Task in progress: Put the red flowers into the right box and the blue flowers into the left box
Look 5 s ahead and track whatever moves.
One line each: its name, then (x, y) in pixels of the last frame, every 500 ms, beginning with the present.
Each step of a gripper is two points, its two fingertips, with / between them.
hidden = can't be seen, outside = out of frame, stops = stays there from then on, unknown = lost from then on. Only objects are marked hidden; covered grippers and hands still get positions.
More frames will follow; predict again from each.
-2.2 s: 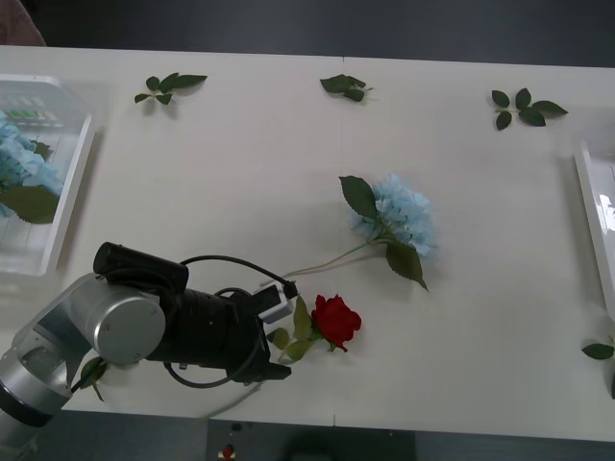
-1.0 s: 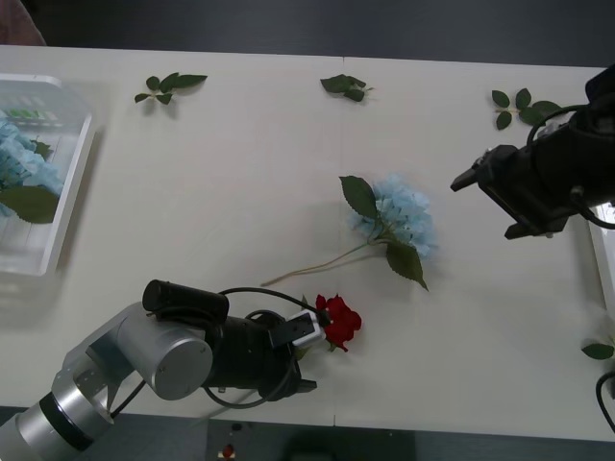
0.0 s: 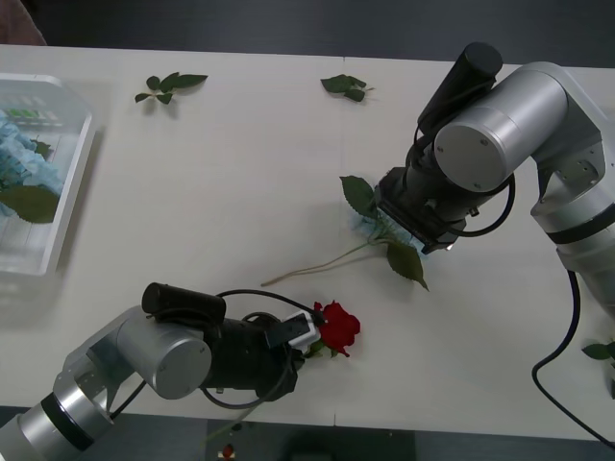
red rose: (305, 349) (326, 337) (319, 326) (294, 315) (284, 310) stops
left gripper: (299, 352)/(305, 361) (326, 330)/(331, 339) (315, 299)/(329, 326) (278, 264)/(309, 320) (263, 266)/(296, 328) (260, 288)/(301, 337) (259, 300)/(313, 340) (259, 302)/(313, 337) (259, 301)/(309, 332) (262, 301)/(305, 327) (272, 306)/(297, 321)
right gripper: (371, 206)/(423, 252) (363, 220)/(412, 261) (378, 213)/(430, 251) (408, 195)/(467, 228) (426, 184)/(488, 217) (396, 195)/(452, 235) (362, 212)/(415, 251) (348, 223)/(400, 260) (339, 232)/(390, 268) (335, 240)/(381, 272) (352, 242)/(377, 260)

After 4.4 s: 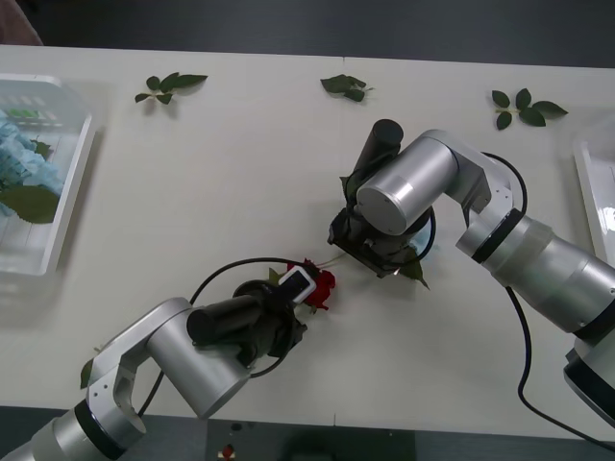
red rose: (284, 310) (286, 310) (287, 310) (315, 272) (313, 197) (310, 114) (352, 66) (397, 54) (438, 49) (463, 46) (464, 46)
left gripper: (259, 301)/(307, 328) (270, 305)/(298, 322) (281, 309)/(290, 316) (311, 270)/(320, 277) (313, 199)/(324, 206) (316, 124)/(329, 134) (366, 54)/(380, 61) (409, 33)/(423, 40) (448, 25)/(463, 31) (471, 19)/(486, 26) (471, 19)/(486, 26)
right gripper: (332, 240)/(381, 275) (349, 242)/(378, 263) (366, 244)/(375, 251) (391, 230)/(400, 235) (412, 224)/(421, 229) (436, 185)/(442, 193) (491, 163)/(495, 173) (512, 143)/(514, 146) (522, 123)/(522, 116) (511, 117)/(521, 106) (489, 122)/(506, 116)

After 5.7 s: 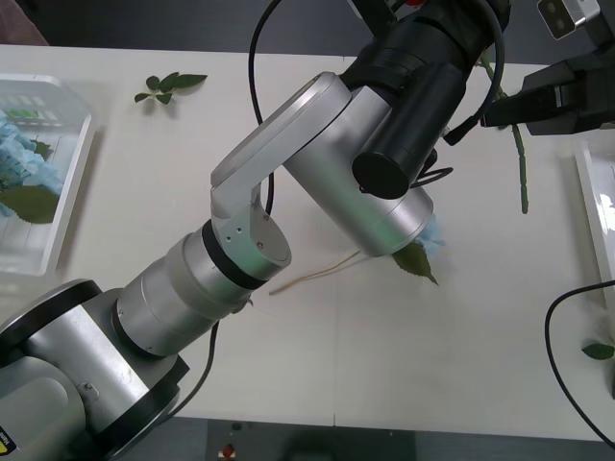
red rose: (465, 46) (483, 42) (509, 38) (579, 45) hidden hidden hidden hidden hidden hidden hidden
left gripper: (471, 19)/(486, 26) (462, 19)/(495, 18) (454, 19)/(501, 12) (391, 19)/(427, 2) (317, 100)/(351, 82) (272, 178)/(302, 172) (290, 214)/(325, 227) (313, 223)/(352, 247) (327, 232)/(369, 262) (338, 240)/(382, 273) (348, 241)/(396, 276)
right gripper: (481, 121)/(485, 114) (495, 109)/(497, 101) (513, 102)/(517, 93) outside outside outside outside outside outside outside outside

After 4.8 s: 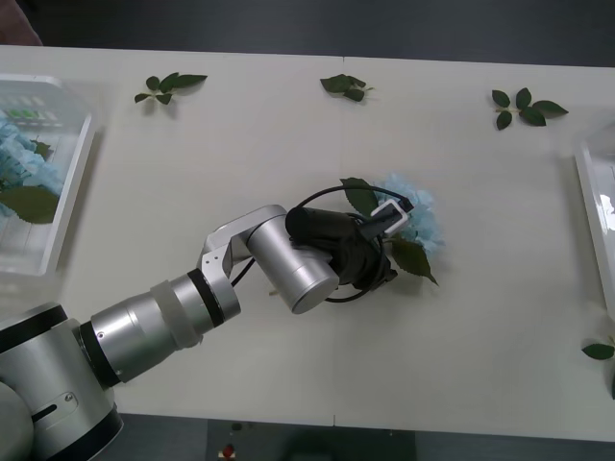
blue hydrangea: (385, 229) (385, 229) (387, 221) (388, 213) (347, 163) (187, 111) (5, 88) (2, 140) (3, 154) (4, 156) hidden
left gripper: (349, 241)/(397, 274) (348, 241)/(395, 279) (357, 239)/(387, 265) (365, 238)/(380, 251) (327, 195)/(335, 203) outside outside outside outside outside outside

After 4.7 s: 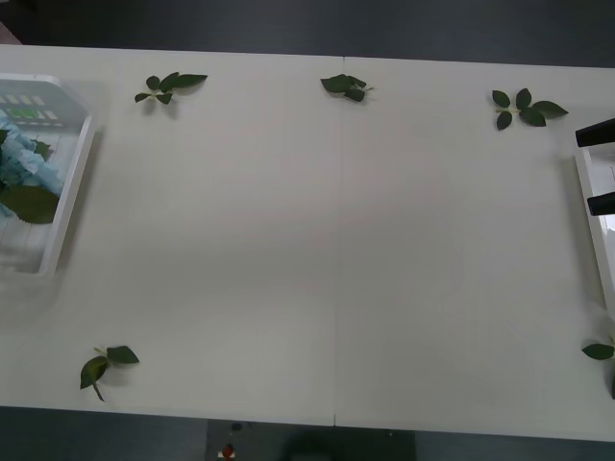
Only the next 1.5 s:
left gripper: outside outside (107, 157)/(147, 164) (160, 159)/(207, 196)

